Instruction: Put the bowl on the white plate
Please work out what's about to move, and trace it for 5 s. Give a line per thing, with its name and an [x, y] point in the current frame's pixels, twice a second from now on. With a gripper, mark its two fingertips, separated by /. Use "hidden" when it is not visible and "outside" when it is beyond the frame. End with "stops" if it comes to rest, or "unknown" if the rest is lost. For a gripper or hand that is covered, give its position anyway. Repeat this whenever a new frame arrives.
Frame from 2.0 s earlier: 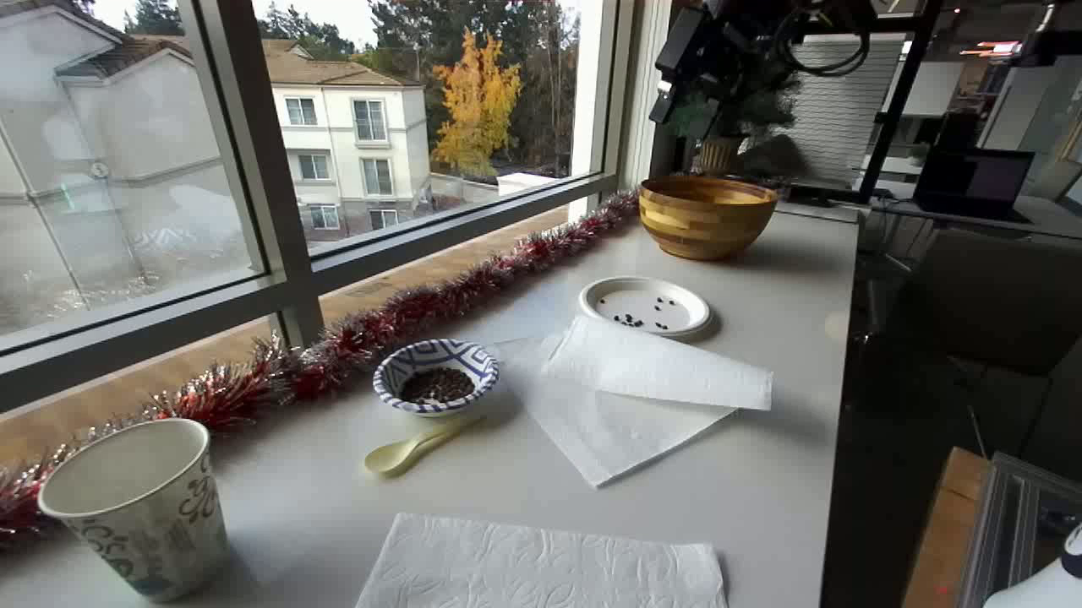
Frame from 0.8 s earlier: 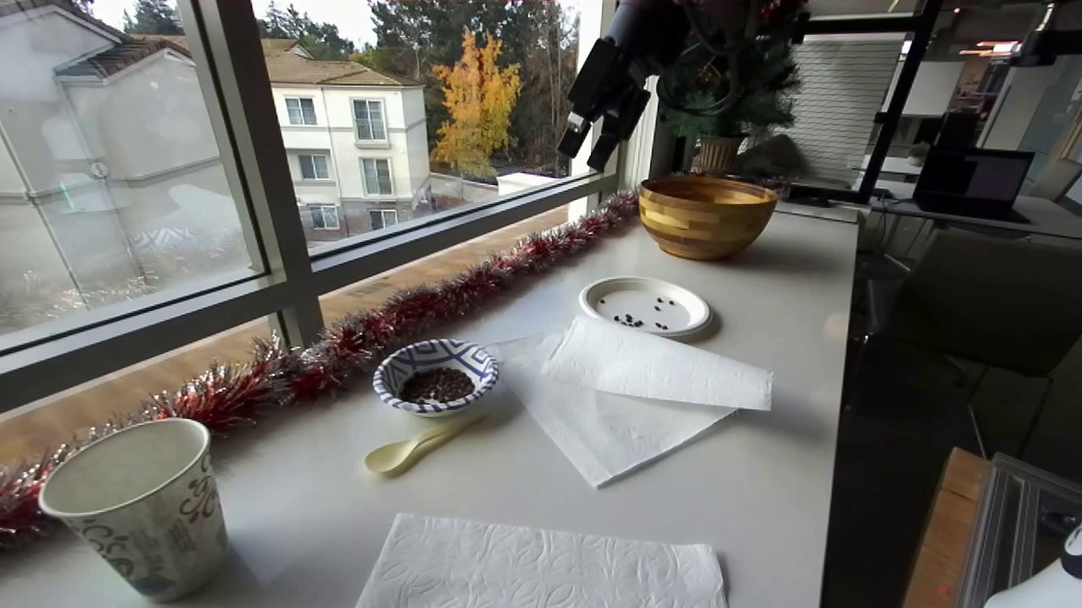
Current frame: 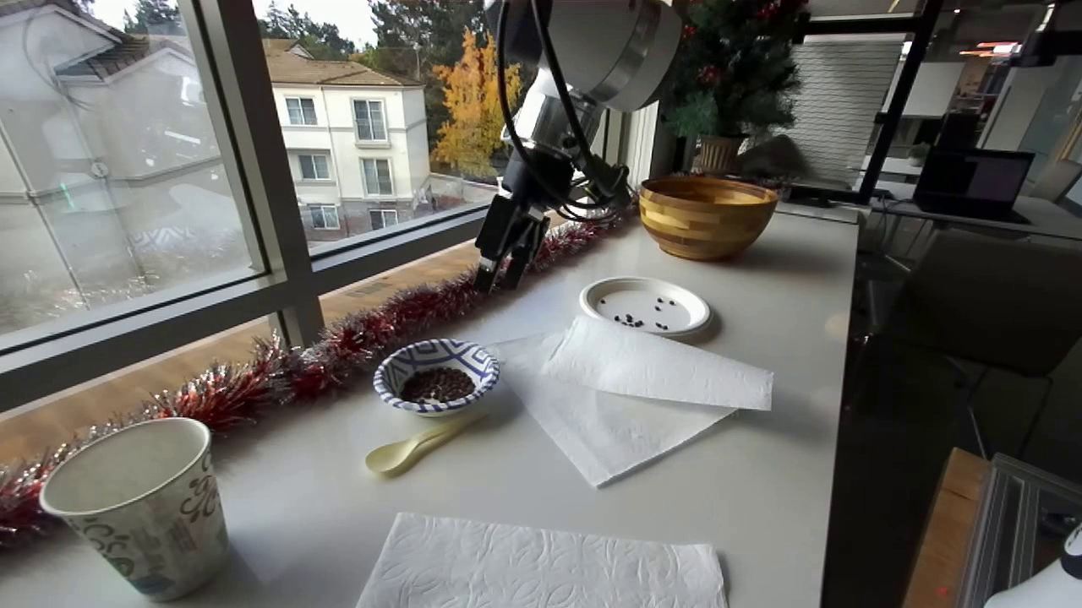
blue patterned paper bowl: [436, 378] [436, 378] [436, 378] [435, 378] [423, 386] [421, 388] [435, 368] [452, 342] [469, 316] [537, 302] [612, 290]
gripper: [510, 287]/[483, 289] [496, 329]/[469, 337] [478, 348]/[451, 355] [459, 357]/[441, 361] [449, 366]/[444, 367] [451, 371]/[439, 373] [449, 375]/[445, 376] [453, 374]/[452, 374] [487, 316]/[486, 316] [557, 275]/[556, 275] [652, 284]/[650, 284]

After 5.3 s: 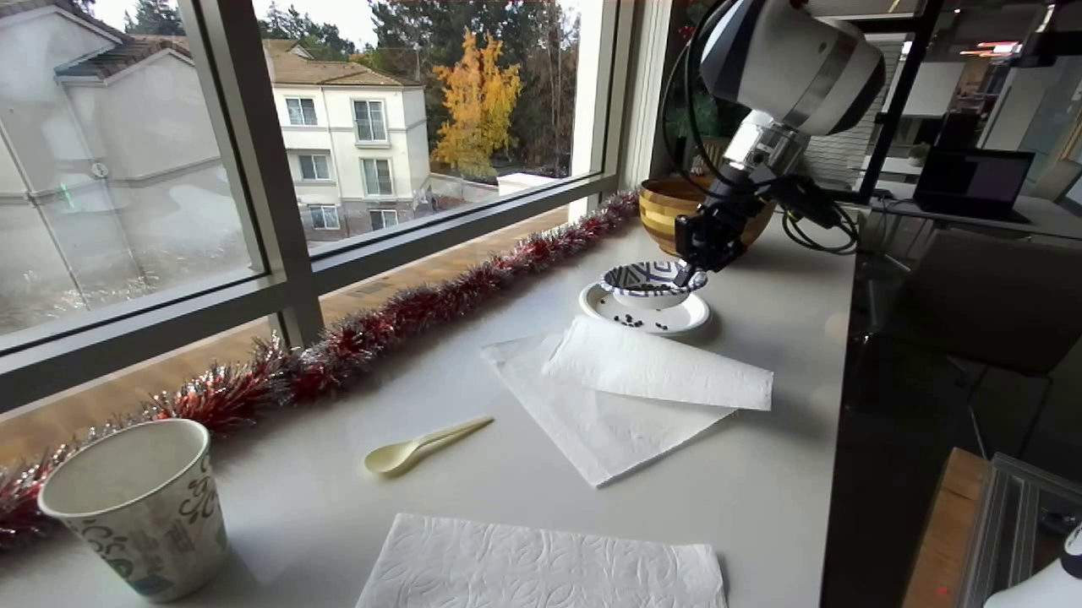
blue patterned paper bowl: [653, 284] [653, 285] [654, 285] [650, 289] [645, 292] [636, 294] [629, 297] [643, 296] stops
gripper: [683, 287]/[681, 287] [687, 285]/[685, 284] [687, 292]/[685, 291] [685, 293]/[683, 292] [676, 299]/[674, 298] [664, 301]/[662, 300] [658, 303]/[656, 302] [666, 304]/[664, 304] [685, 305]/[683, 305] [685, 304]/[683, 303] [676, 299]/[674, 298]

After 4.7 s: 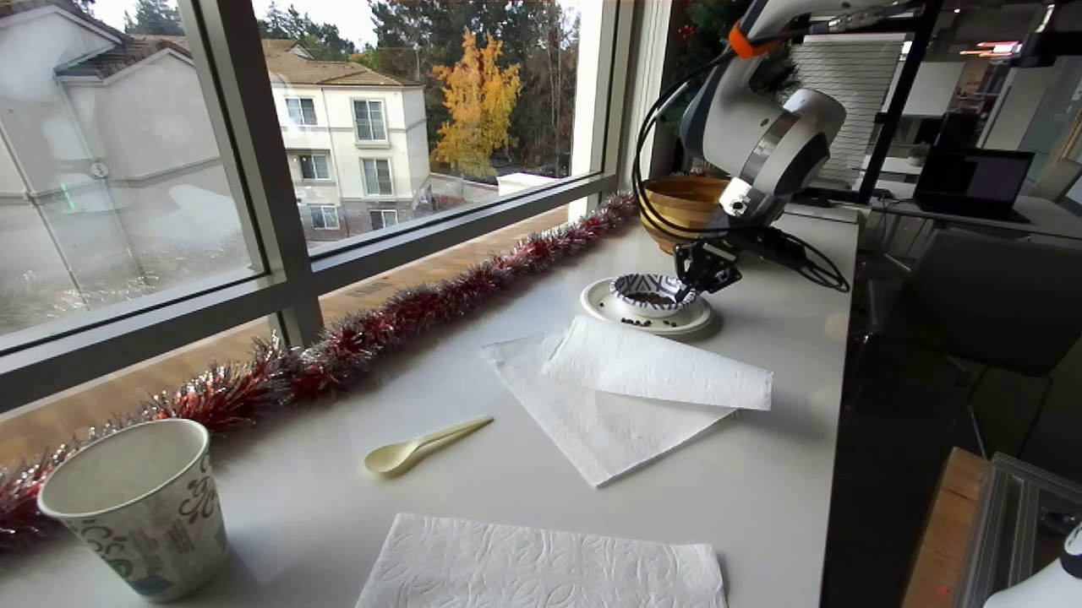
blue patterned paper bowl: [654, 296] [641, 291] [627, 287] [631, 290] [636, 293] [645, 294] [655, 296] [669, 298] [683, 299] [693, 294] [692, 291]
white paper plate: [646, 307] [646, 307] [646, 307] [649, 307] [653, 307] [659, 307] [667, 307] [676, 307] [684, 307] stops
gripper: [683, 302]/[681, 302] [669, 294]/[667, 293] [656, 294]/[654, 293] [654, 304]/[652, 303] [658, 303]/[656, 302] [671, 304]/[669, 303] [682, 305]/[680, 304] [696, 306]/[694, 305] [712, 306]/[710, 305] [722, 302]/[720, 301] [720, 298]/[718, 297]

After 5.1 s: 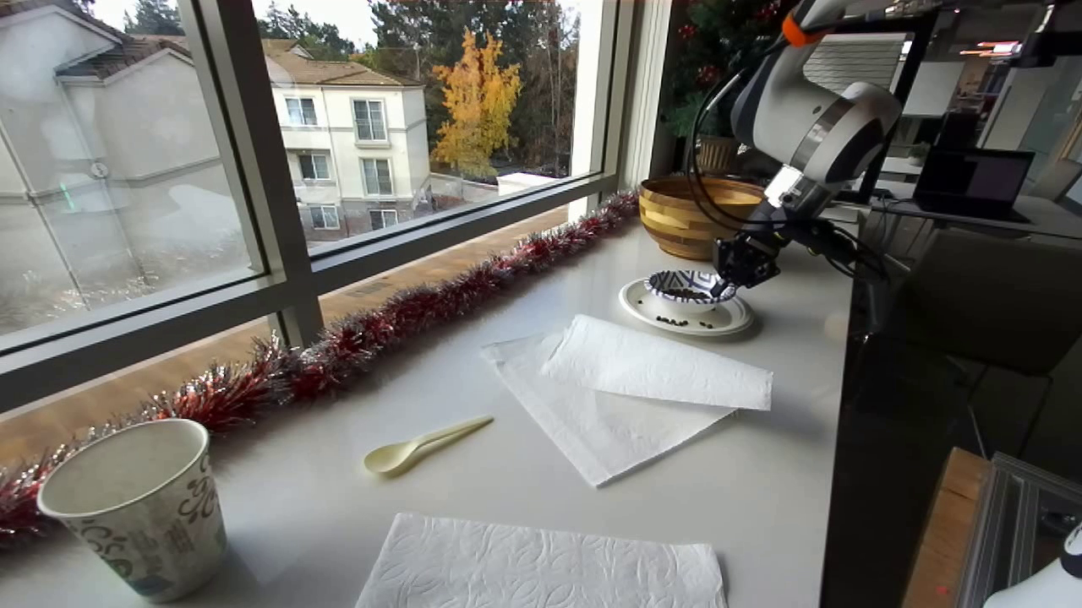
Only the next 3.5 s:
gripper: [719, 298]/[717, 297] [714, 300]/[712, 299] [714, 302]/[712, 301] [715, 302]/[712, 300] [730, 299]/[705, 291] [782, 256]/[743, 257] [737, 170]/[711, 180] [656, 135]/[614, 138]

